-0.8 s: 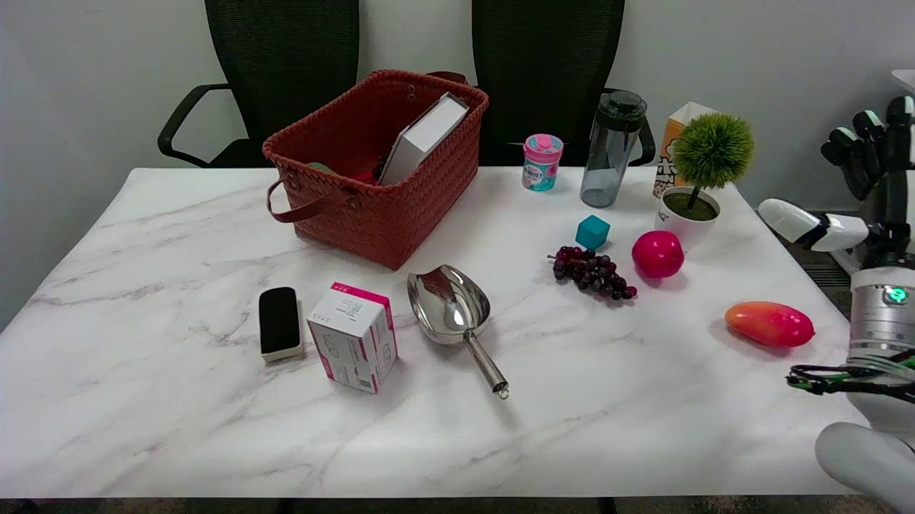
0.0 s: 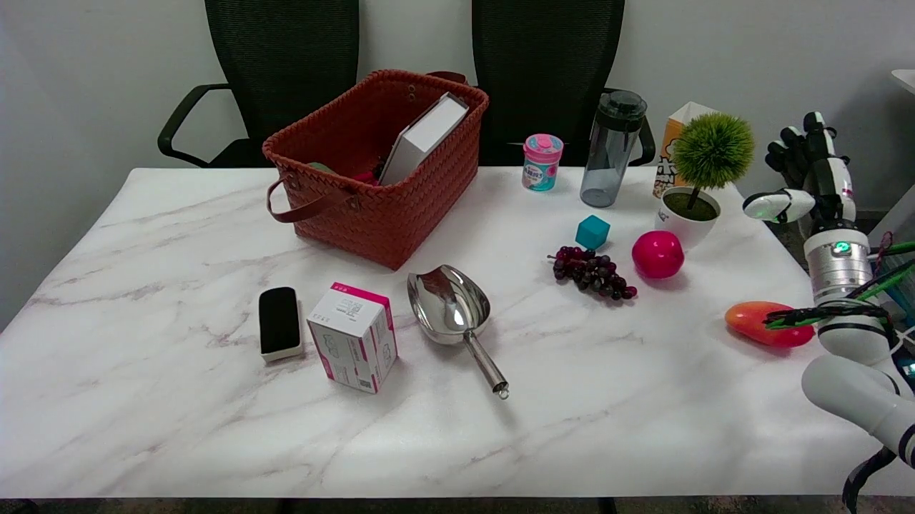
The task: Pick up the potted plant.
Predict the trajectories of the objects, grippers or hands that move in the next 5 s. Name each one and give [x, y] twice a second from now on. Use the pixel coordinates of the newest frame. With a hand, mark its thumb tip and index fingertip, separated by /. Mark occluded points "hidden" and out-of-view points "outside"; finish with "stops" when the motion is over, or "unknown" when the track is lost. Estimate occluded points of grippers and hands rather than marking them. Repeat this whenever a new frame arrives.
five-fingered robot hand: [745, 207]/[769, 153] [733, 207]/[762, 172] [712, 209]/[748, 182] [689, 215]/[731, 187] [677, 223]/[721, 193] [665, 227]/[717, 192] [659, 225]/[714, 191] [660, 222]/[714, 192] [665, 222]/[716, 194] [670, 224]/[715, 192] [674, 224]/[708, 193]

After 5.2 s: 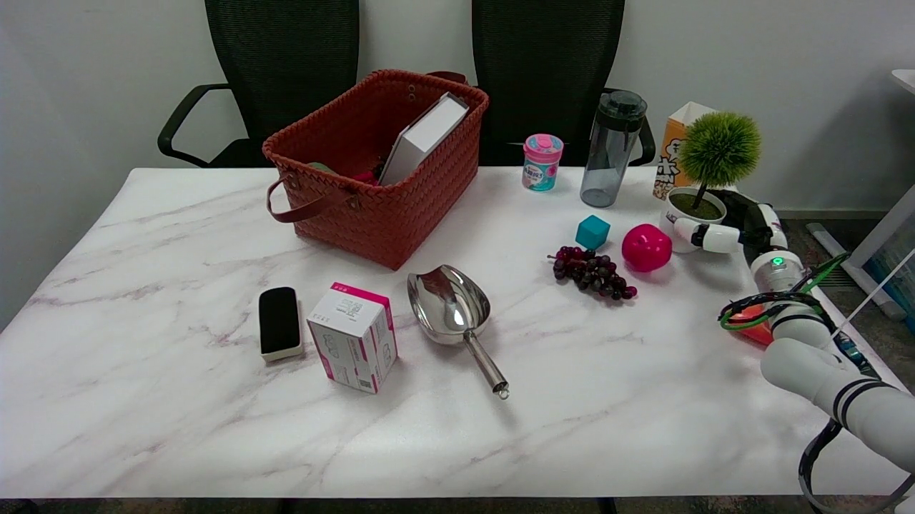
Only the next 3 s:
potted plant in white pot: [709, 180] [696, 181] [685, 183] [685, 186] [689, 178] [696, 162] [703, 146]
five-fingered robot hand: [675, 224]/[705, 194] [674, 223]/[702, 196] [674, 221]/[700, 198] [679, 220]/[703, 200] [685, 212]/[711, 192] [693, 200]/[720, 176] [700, 188]/[730, 160]

